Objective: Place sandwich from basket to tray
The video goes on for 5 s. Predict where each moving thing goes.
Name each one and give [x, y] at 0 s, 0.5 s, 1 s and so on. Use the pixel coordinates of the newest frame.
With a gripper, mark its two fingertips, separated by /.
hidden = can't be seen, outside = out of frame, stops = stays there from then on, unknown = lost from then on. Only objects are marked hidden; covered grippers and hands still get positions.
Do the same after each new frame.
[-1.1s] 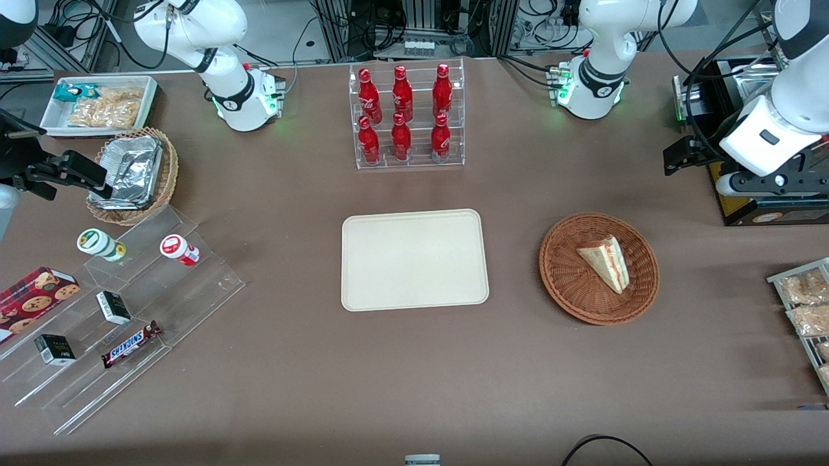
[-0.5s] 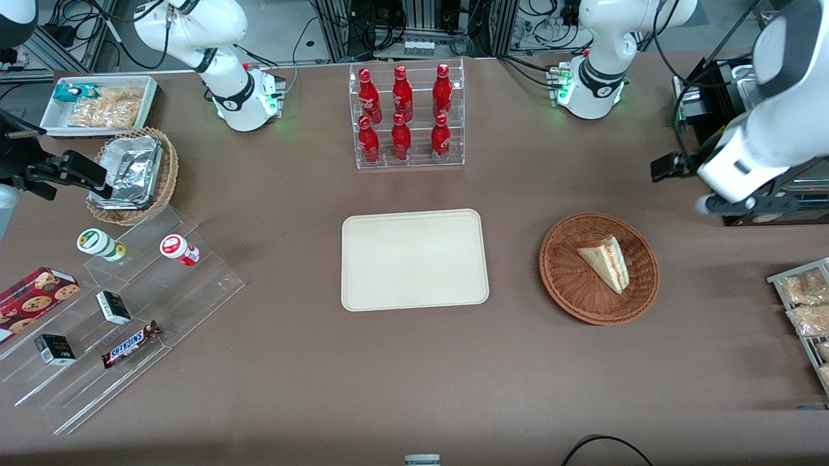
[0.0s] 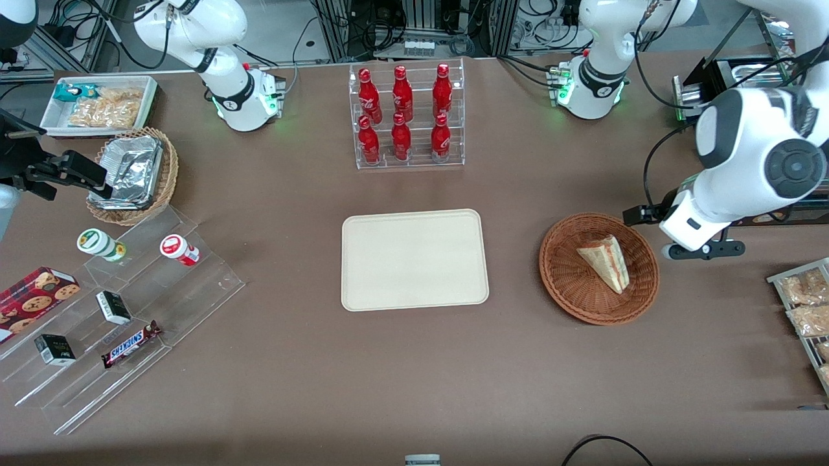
triangular sandwich: [606, 263] [606, 263] [606, 263] [606, 263] [606, 263] [599, 253] [565, 244] [502, 251] [451, 257] [419, 261] [409, 256]
gripper: [630, 221]/[672, 218] [616, 242]/[651, 228] [601, 263]/[625, 239] [596, 263]/[619, 240] [599, 257]/[610, 246] [599, 240]/[604, 237] [570, 225]/[576, 224] [503, 229]/[509, 228] [448, 237]/[454, 236] [416, 246]/[421, 245] [407, 242]/[415, 240]

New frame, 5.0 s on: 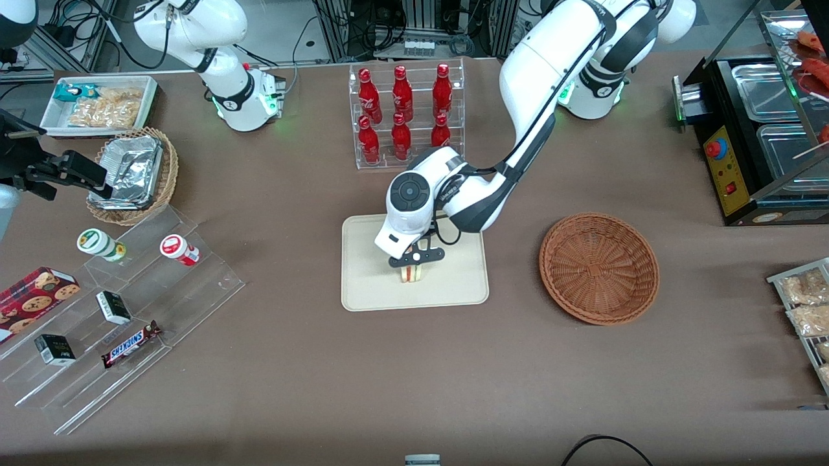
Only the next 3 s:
gripper: [407, 242]/[414, 240] [393, 245]/[423, 240] [417, 234]/[454, 226] [468, 231]/[507, 217] [523, 228]/[565, 216] [592, 205]/[638, 198] [633, 179]/[682, 174]

